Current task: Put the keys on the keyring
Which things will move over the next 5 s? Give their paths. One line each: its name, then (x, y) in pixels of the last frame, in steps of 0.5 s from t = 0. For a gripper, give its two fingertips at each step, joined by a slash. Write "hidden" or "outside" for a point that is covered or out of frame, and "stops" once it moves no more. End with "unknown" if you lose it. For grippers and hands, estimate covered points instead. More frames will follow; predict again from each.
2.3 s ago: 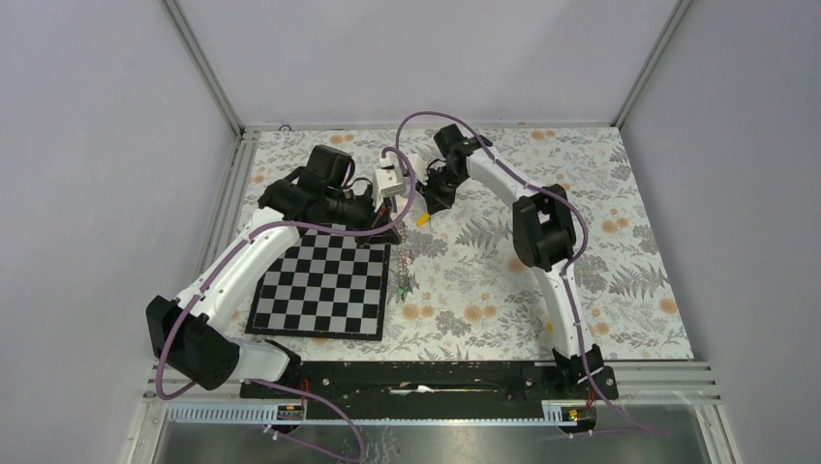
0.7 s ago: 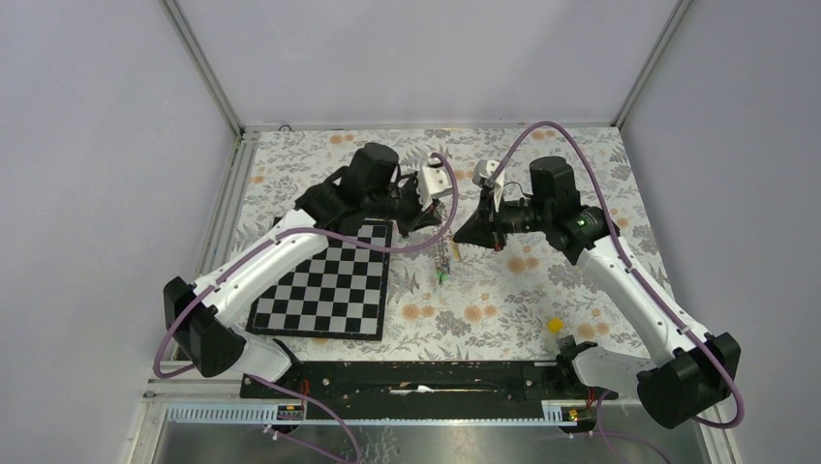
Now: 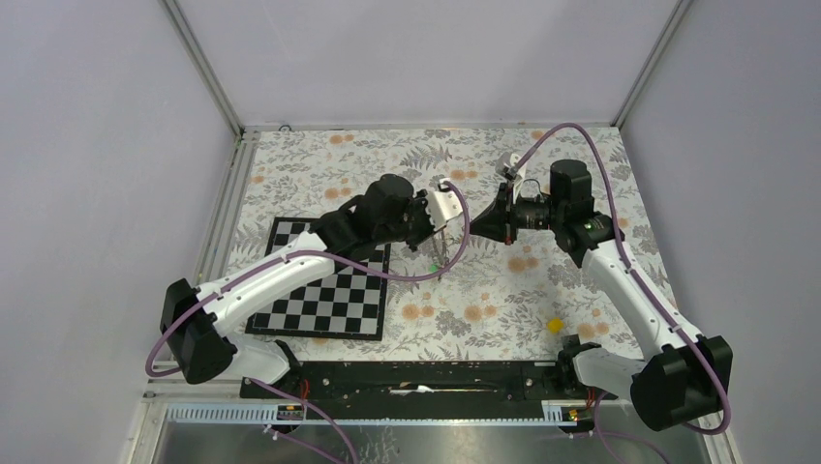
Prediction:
metal keyring with green tag: (440, 251) (447, 256) (446, 263) (446, 266) (447, 265) (448, 267) (448, 269) (449, 267) (448, 268) stops
robot's left gripper: (441, 225)/(441, 225) (443, 230)/(443, 230) (446, 240)/(446, 240) stops
robot's right gripper: (466, 228)/(466, 228) (457, 232)/(457, 232) (456, 236)/(456, 236) (456, 236)/(456, 236) (454, 237)/(454, 237) stops

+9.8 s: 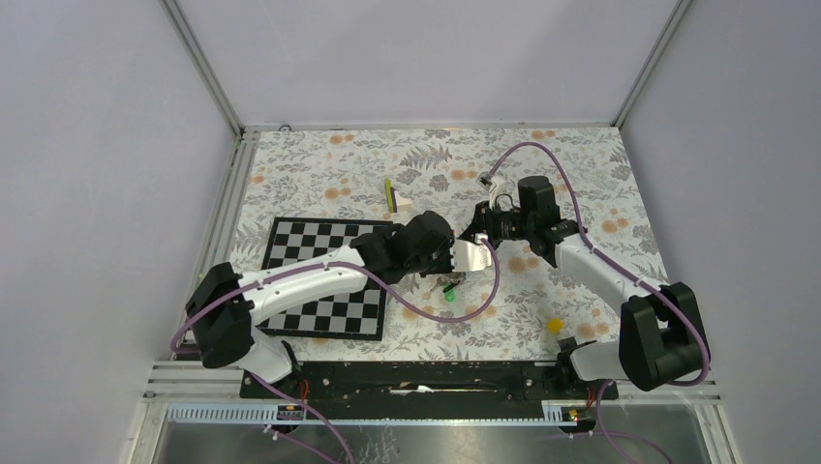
metal keyring with green tag: (452, 278) (455, 290) (447, 287) (443, 277) (444, 273) (443, 271) (441, 265) stops
key with yellow tag: hidden hidden hidden (466, 249) (470, 253) (481, 260) (502, 276) (516, 287) stops
robot's left gripper: (448, 255)/(448, 255) (450, 261)/(450, 261) (452, 262)/(452, 262) (444, 251)/(444, 251) (447, 252)/(447, 252) (440, 245)/(440, 245) (438, 235)/(438, 235) stops
robot's right gripper: (452, 244)/(452, 244) (452, 240)/(452, 240) (456, 230)/(456, 230) (466, 234)/(466, 234) (470, 244)/(470, 244) (488, 254)/(488, 254) (512, 275)/(512, 275) (504, 280)/(509, 275) (511, 278)/(517, 270) (517, 292)/(521, 283) (514, 283)/(517, 276)

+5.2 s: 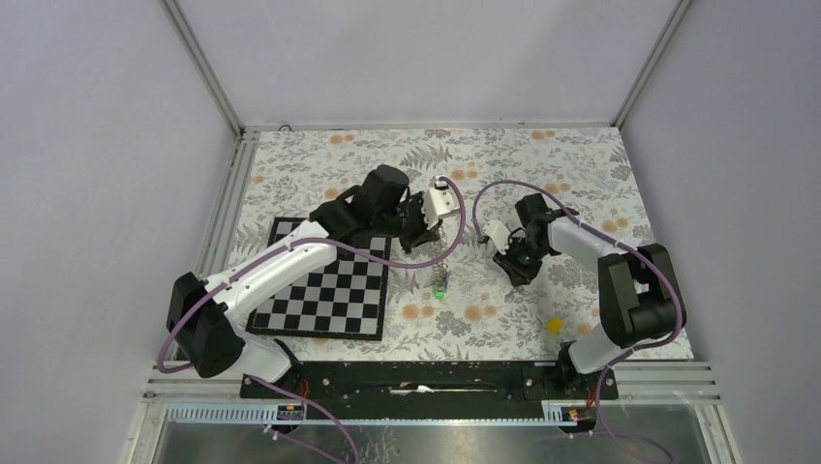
metal keyring with green tag: (441, 263) (441, 263) (441, 263) (442, 263) (443, 263) (443, 263) (443, 263) (443, 263) (443, 264) (445, 270) (453, 278)
key with yellow tag: (514, 286) (513, 282) (512, 277) (512, 278) (512, 278) (512, 278) (512, 279) (506, 277) (493, 257) (484, 260) (478, 263)
robot's left gripper: (439, 237)/(439, 237) (439, 238)/(439, 238) (440, 239)/(440, 239) (442, 237)/(442, 237) (441, 237)/(441, 237) (441, 237)/(441, 237) (441, 237)/(441, 237) (441, 237)/(441, 237) (441, 238)/(441, 238) (446, 246)/(446, 246) (453, 256)/(453, 256)
robot's right gripper: (514, 285)/(516, 280) (512, 275)/(512, 275) (504, 275)/(506, 275) (500, 272)/(505, 270) (501, 269)/(508, 263) (500, 281)/(506, 273) (504, 281)/(508, 275) (505, 277)/(505, 277) (502, 251)/(502, 251) (480, 256)/(480, 256) (481, 254)/(481, 254)

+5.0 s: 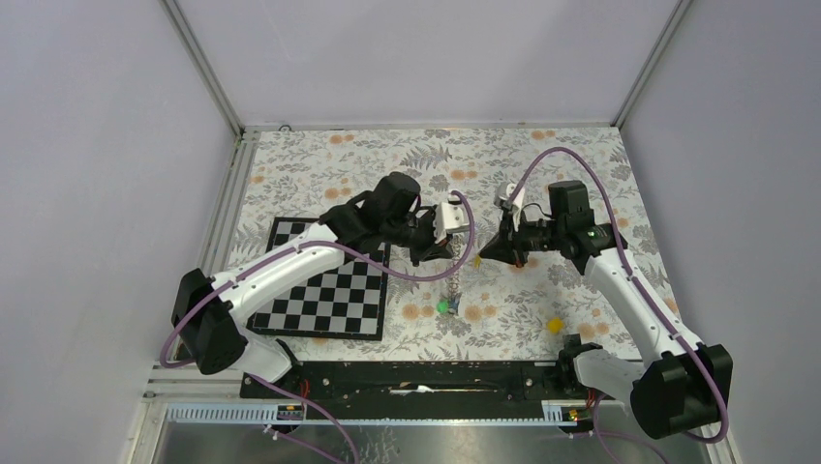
metal keyring with green tag: (453, 278) (446, 277) (446, 277) (445, 278) (441, 281) stops
key with yellow tag: (477, 261) (496, 296) (500, 286) (500, 283) (500, 283) (498, 283) (494, 284) (492, 285) (494, 283) (529, 273) (524, 274)
robot's right gripper: (480, 253)/(480, 253) (499, 290)/(499, 290) (511, 282)/(514, 280) (512, 278)/(519, 272) (506, 279)/(512, 264) (503, 287)/(504, 271) (503, 286)/(503, 282) (501, 287)/(501, 287) (499, 286)/(499, 286) (538, 269)/(538, 269) (524, 275)/(524, 275)

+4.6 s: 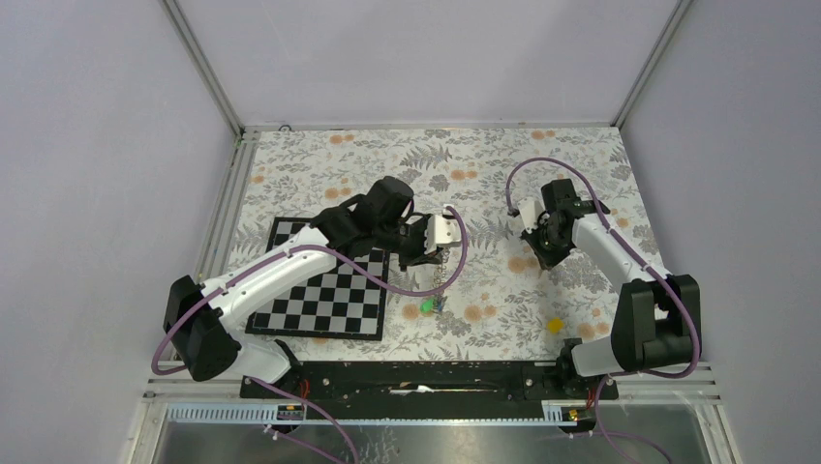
key with yellow tag: (541, 269) (521, 277) (517, 283) stops
robot's right gripper: (543, 267)/(543, 267) (519, 280)/(519, 280) (501, 289)/(505, 285) (499, 282)/(507, 276) (501, 279)/(508, 272) (506, 284)/(509, 273) (504, 281)/(504, 269) (505, 286)/(505, 276) stops

